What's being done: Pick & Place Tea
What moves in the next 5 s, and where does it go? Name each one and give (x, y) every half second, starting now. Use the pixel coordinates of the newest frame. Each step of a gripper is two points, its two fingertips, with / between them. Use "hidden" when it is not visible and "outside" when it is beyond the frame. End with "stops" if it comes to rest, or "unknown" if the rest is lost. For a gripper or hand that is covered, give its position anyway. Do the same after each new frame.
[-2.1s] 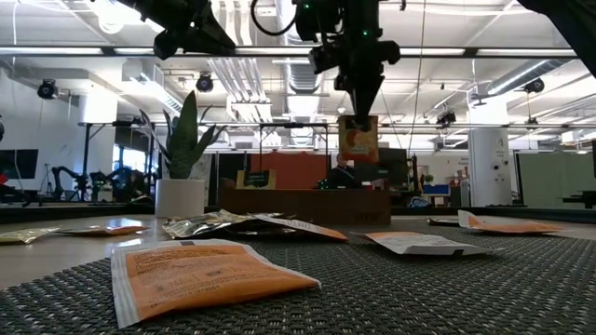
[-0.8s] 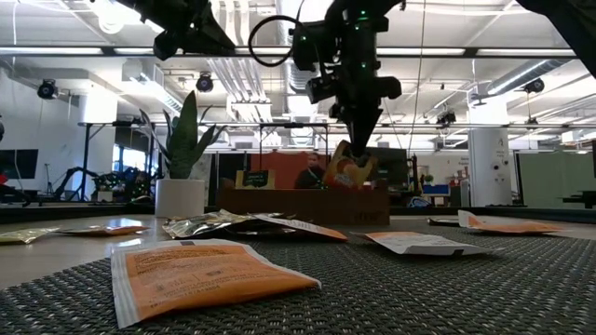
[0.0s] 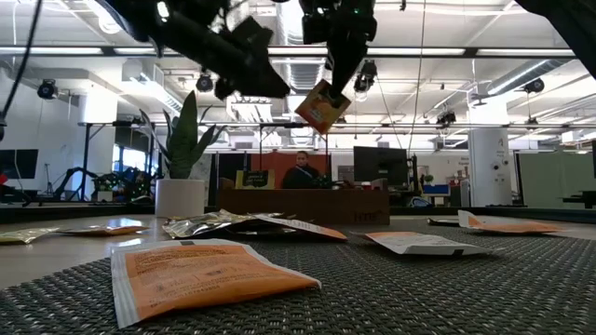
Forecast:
peach tea packet: (322, 107) (327, 112) (332, 116) (339, 118) (342, 120) (342, 119) (338, 121) (334, 125) (333, 121) (333, 116) (340, 126)
robot's left gripper: (286, 96)/(291, 93) (313, 112)/(318, 108) (316, 134)/(321, 130) (319, 136)/(324, 132) (324, 121)/(328, 116) (327, 121)/(327, 121) (326, 124)/(326, 124) (319, 129)/(319, 129) (319, 124)/(319, 124) (322, 119)/(322, 119) (322, 119)/(322, 119)
robot's right gripper: (336, 97)/(336, 97) (341, 105)/(341, 105) (341, 104)/(341, 104) (345, 105)/(345, 105) (349, 107)/(349, 107) (348, 106)/(348, 106) (340, 105)/(340, 105) stops

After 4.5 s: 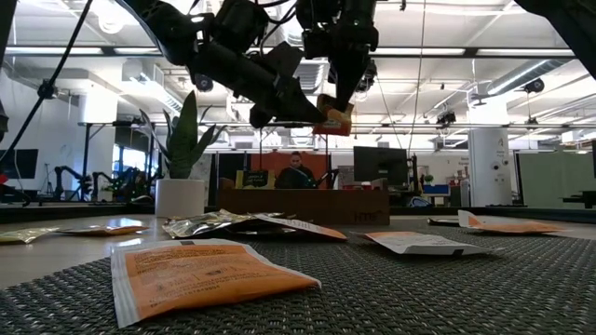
peach tea packet: (333, 116) (340, 126) (346, 136) (353, 145) (351, 159) (353, 168) (337, 153) (343, 150) (336, 139) (338, 133) (352, 152)
robot's left gripper: (322, 119)/(322, 119) (322, 119)/(322, 119) (313, 114)/(319, 107) (269, 105)/(274, 99) (232, 81)/(238, 74) (226, 87)/(231, 80) (258, 96)/(263, 89) (317, 139)/(323, 131) (323, 158)/(329, 152) (321, 163)/(328, 157) (275, 145)/(281, 142)
robot's right gripper: (339, 109)/(339, 109) (341, 108)/(341, 108) (345, 111)/(345, 111) (362, 135)/(362, 135) (359, 157)/(359, 157) (360, 159)/(360, 159) (340, 139)/(340, 139) (355, 139)/(355, 139) (346, 129)/(346, 129) (350, 121)/(350, 121) (362, 144)/(362, 144)

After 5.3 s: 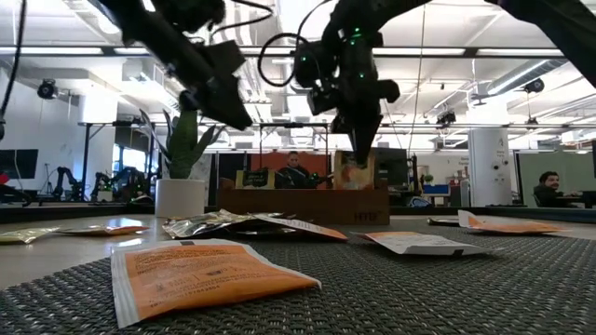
peach tea packet: (354, 174) (350, 182) (346, 191) stops
robot's left gripper: (242, 128)/(248, 124) (213, 117)/(220, 112) (209, 118)/(217, 112) stops
robot's right gripper: (361, 163)/(361, 163) (354, 180)/(354, 180) (351, 180)/(351, 180) (354, 179)/(351, 179) (327, 138)/(325, 140) (307, 173)/(313, 178) (310, 202)/(315, 205) (324, 212)/(329, 212) (294, 194)/(300, 198) (314, 212)/(321, 214) (313, 205)/(317, 207)

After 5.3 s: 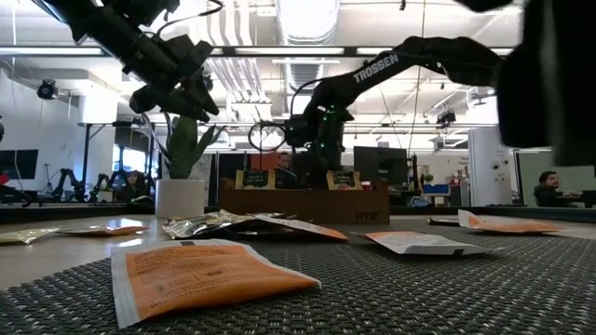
robot's left gripper: (208, 119)/(217, 113) (208, 119)/(217, 113) (208, 119)/(217, 113) (241, 107)/(249, 102) (264, 90)/(271, 85) (279, 82)/(286, 75) (329, 97)/(335, 87) (358, 149)/(365, 143) (354, 153)/(361, 146) (347, 156)/(355, 150) (338, 175)/(347, 168)
robot's right gripper: (320, 213)/(324, 214) (367, 214)/(371, 214) (358, 182)/(363, 182) (378, 191)/(382, 192) (385, 216)/(389, 216) (400, 208)/(404, 209) (417, 172)/(420, 172) (422, 189)/(425, 191) (407, 212)/(410, 213) (399, 220)/(402, 222) (390, 216)/(393, 218)

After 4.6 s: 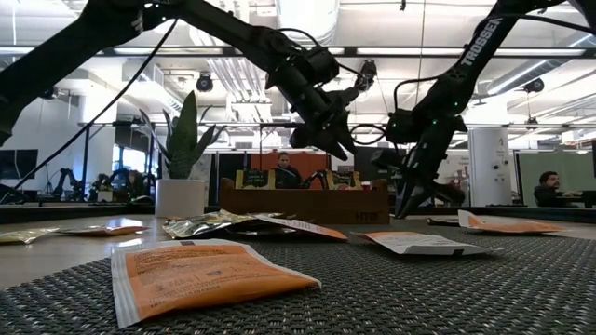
robot's left gripper: (344, 157)/(351, 152) (337, 183)/(346, 175) (336, 196)/(346, 187) (339, 188)/(348, 179) (338, 189)/(347, 180) (341, 187)/(351, 177) (325, 202)/(337, 194) (336, 206)/(348, 198) (330, 198)/(342, 190) (322, 205)/(333, 198) (328, 196)/(338, 188)
robot's right gripper: (397, 219)/(401, 221) (386, 214)/(389, 216) (365, 207)/(367, 209) (373, 206)/(376, 207) (376, 196)/(379, 197) (377, 220)/(380, 222) (365, 217)/(368, 219) (357, 211)/(359, 213) stops

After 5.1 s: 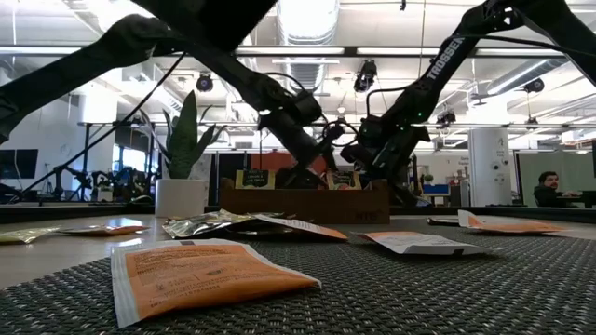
black and gold tea packet: (456, 222) (456, 222) (456, 222) (456, 222) (456, 222) (456, 222) (461, 222) (463, 221) (454, 221) (445, 221) (444, 221)
robot's left gripper: (332, 189)/(342, 180) (330, 183)/(340, 174) (349, 157)/(358, 147) (354, 137)/(363, 128) (332, 128)/(341, 121) (329, 123)/(338, 117) (332, 133)/(341, 127) (340, 119)/(348, 111) (338, 102)/(346, 92) (335, 112)/(342, 103) (383, 116)/(395, 100)
robot's right gripper: (355, 210)/(357, 212) (382, 219)/(384, 220) (441, 219)/(443, 219) (414, 188)/(416, 189) (408, 221)/(411, 221) (474, 217)/(477, 217) (512, 212)/(516, 212) (501, 202)/(505, 202) (508, 227)/(512, 227) (539, 234)/(544, 235) (535, 234)/(540, 235)

